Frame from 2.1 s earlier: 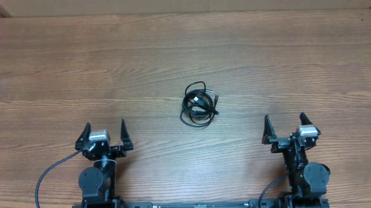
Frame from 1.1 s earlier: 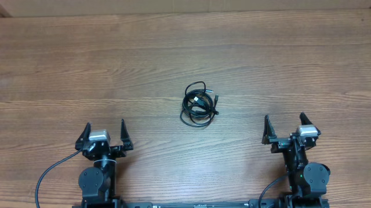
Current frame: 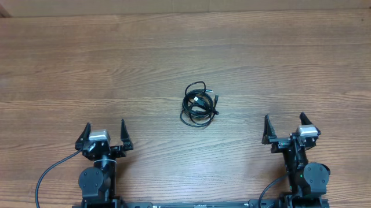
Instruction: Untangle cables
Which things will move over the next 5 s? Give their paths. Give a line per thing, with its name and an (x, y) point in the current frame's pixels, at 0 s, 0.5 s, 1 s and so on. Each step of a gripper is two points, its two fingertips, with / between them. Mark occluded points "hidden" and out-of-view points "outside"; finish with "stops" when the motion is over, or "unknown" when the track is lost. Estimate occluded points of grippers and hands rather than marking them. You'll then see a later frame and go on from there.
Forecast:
robot's left gripper: (91, 124)/(122, 121) (93, 124)/(124, 121) (109, 112)/(140, 128) (84, 118)/(125, 131) (122, 103)/(150, 110) (136, 94)/(171, 100) (156, 92)/(186, 93) (169, 90)/(192, 91) (181, 84)/(200, 91) (186, 86)/(195, 90) (189, 90)/(189, 90)

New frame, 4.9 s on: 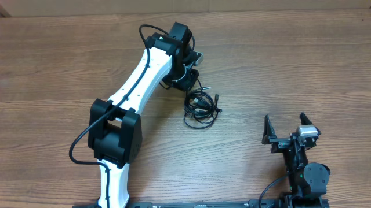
black USB cable: (201, 103) (182, 107) (173, 114) stops
black cable with silver plugs: (201, 109) (186, 112) (177, 118) stops
robot's left gripper: (189, 89)/(189, 89) (166, 91)/(182, 93) (154, 97)/(183, 100) (157, 97)/(186, 100) (167, 92)/(196, 93) (164, 86)/(195, 86) (125, 97)/(161, 91) (101, 104)/(134, 89) (103, 105)/(135, 92) (104, 105)/(136, 93) (108, 104)/(141, 94)
robot's right gripper: (268, 117)/(300, 114) (268, 117)/(300, 114) (268, 117)/(300, 114) (255, 123)/(285, 113) (244, 148)/(269, 119) (269, 161)/(302, 134) (251, 132)/(268, 111) (230, 101)/(245, 109) (194, 115)/(220, 124) (183, 115)/(205, 122) (185, 118)/(200, 124)

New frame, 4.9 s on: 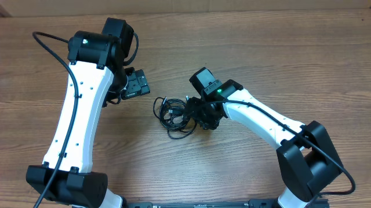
black USB cable: (173, 114) (173, 114) (173, 114) (178, 111) (184, 108) (189, 105) (180, 106) (173, 105) (179, 103) (185, 105) (180, 111)
black cable with silver plugs: (177, 118) (177, 118) (177, 118) (181, 114) (186, 110) (190, 106) (181, 107) (175, 106) (181, 104) (187, 106) (181, 111)
robot's left gripper: (108, 104)/(140, 94) (108, 104)/(141, 94) (108, 103)/(141, 93) (108, 104)/(141, 94) (108, 104)/(141, 94) (110, 104)/(142, 94) (115, 103)/(147, 93) (136, 100)/(163, 97) (149, 106)/(174, 103) (162, 107)/(184, 105) (174, 107)/(192, 107)
robot's right gripper: (185, 118)/(201, 124) (185, 122)/(200, 127) (185, 121)/(199, 125) (192, 125)/(197, 126) (194, 125)/(194, 125) (192, 89)/(192, 89) (186, 90)/(186, 90) (179, 86)/(179, 86) stops

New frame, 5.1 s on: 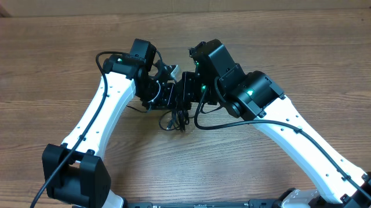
black USB cable: (179, 112) (173, 110) (173, 113) (176, 116) (172, 119) (178, 115) (179, 105) (164, 94) (158, 89) stops
black cable with silver plugs: (180, 112) (176, 110) (176, 111) (178, 113) (173, 111) (178, 106) (180, 97) (170, 86) (166, 81) stops
robot's left gripper: (170, 107)/(189, 107) (150, 108)/(173, 105) (148, 110)/(169, 107) (141, 99)/(170, 96) (130, 114)/(162, 111) (129, 110)/(160, 107) (141, 113)/(171, 112) (127, 110)/(159, 106) (130, 106)/(161, 101) (137, 93)/(158, 86) (143, 86)/(158, 77)
robot's right gripper: (178, 88)/(179, 88) (178, 88)/(179, 88) (175, 89)/(185, 90) (190, 85)/(213, 90) (189, 85)/(216, 90) (190, 85)/(220, 91) (190, 87)/(219, 92) (186, 93)/(215, 98) (183, 97)/(212, 100) stops

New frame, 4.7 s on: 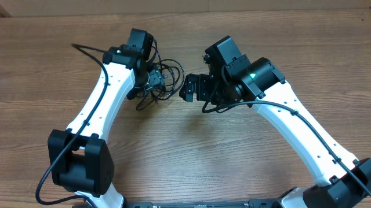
black USB cable: (158, 88) (158, 88) (158, 88) (159, 87) (164, 80) (175, 86) (179, 90) (159, 102) (141, 115) (154, 128) (167, 141)
black cable with silver plugs: (166, 80) (166, 80) (166, 81) (166, 82) (169, 83) (175, 93) (176, 98) (179, 102) (182, 106) stops
robot's left gripper: (138, 92)/(156, 82) (145, 88)/(160, 78) (153, 91)/(157, 88) (155, 89)/(155, 89) (158, 81)/(158, 81) (174, 82)/(174, 82) (181, 82)/(181, 82) (147, 96)/(148, 96) (134, 107)/(136, 106) (125, 110)/(144, 102) (152, 118)/(169, 114)
robot's right gripper: (183, 95)/(211, 98) (182, 95)/(210, 99) (182, 97)/(210, 101) (185, 94)/(213, 99) (181, 92)/(209, 97) (182, 96)/(200, 98) (190, 98)/(193, 99) (192, 100)/(192, 100) (212, 101)/(212, 101) (215, 98)/(215, 98) (208, 95)/(209, 95)

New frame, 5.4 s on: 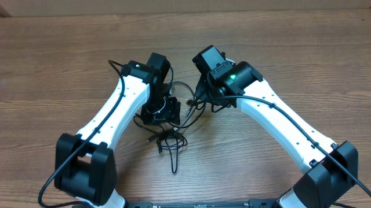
black USB cable: (170, 143) (170, 143) (169, 143) (166, 141) (155, 132) (139, 104) (137, 104) (136, 112) (136, 112) (136, 113) (137, 116)
robot's left gripper: (161, 125)/(179, 124) (162, 133)/(179, 135) (153, 127)/(172, 127) (151, 120)/(166, 119) (153, 110)/(154, 110) (132, 65)/(132, 65) (132, 83)/(145, 79) (131, 93)/(156, 87) (133, 110)/(155, 103) (133, 118)/(149, 109) (140, 118)/(144, 115)
robot's right gripper: (208, 94)/(209, 95) (207, 94)/(209, 95) (208, 94)/(209, 95) (207, 94)/(209, 95) (208, 95)/(209, 95) (208, 95)/(210, 96) (202, 98)/(214, 101) (195, 96)/(220, 103) stops

